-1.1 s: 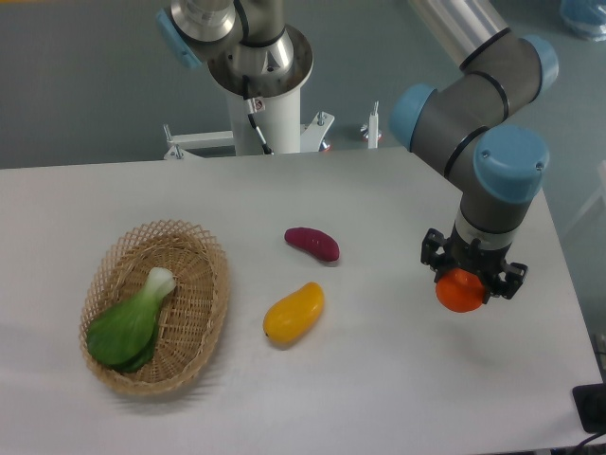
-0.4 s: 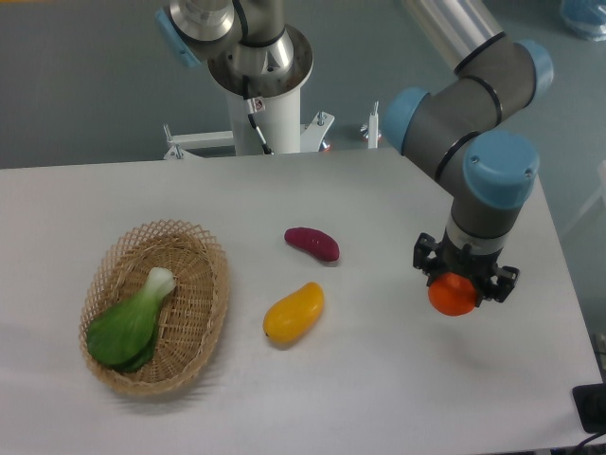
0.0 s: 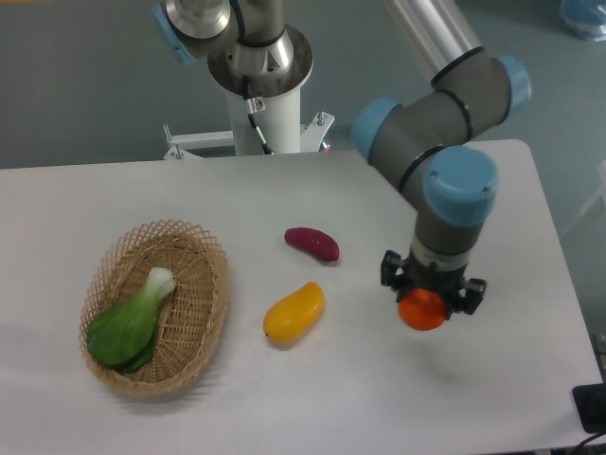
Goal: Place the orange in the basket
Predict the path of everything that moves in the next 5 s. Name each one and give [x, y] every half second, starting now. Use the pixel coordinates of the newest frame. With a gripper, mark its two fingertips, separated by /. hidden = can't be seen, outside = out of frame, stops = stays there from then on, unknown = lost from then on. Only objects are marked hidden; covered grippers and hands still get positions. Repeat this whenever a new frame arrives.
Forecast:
orange: [422, 308] [346, 328] [227, 328] [178, 323] [153, 318] [188, 330] stops
gripper: [443, 313]/[404, 300] [367, 333]/[329, 321] [250, 335]/[215, 317] [189, 331]/[158, 309] [166, 326]/[137, 302] [163, 337]/[124, 304] [194, 330]/[152, 301] [312, 319]/[259, 302] [423, 307]/[366, 292] [471, 292]/[416, 271] [464, 288]/[412, 263]

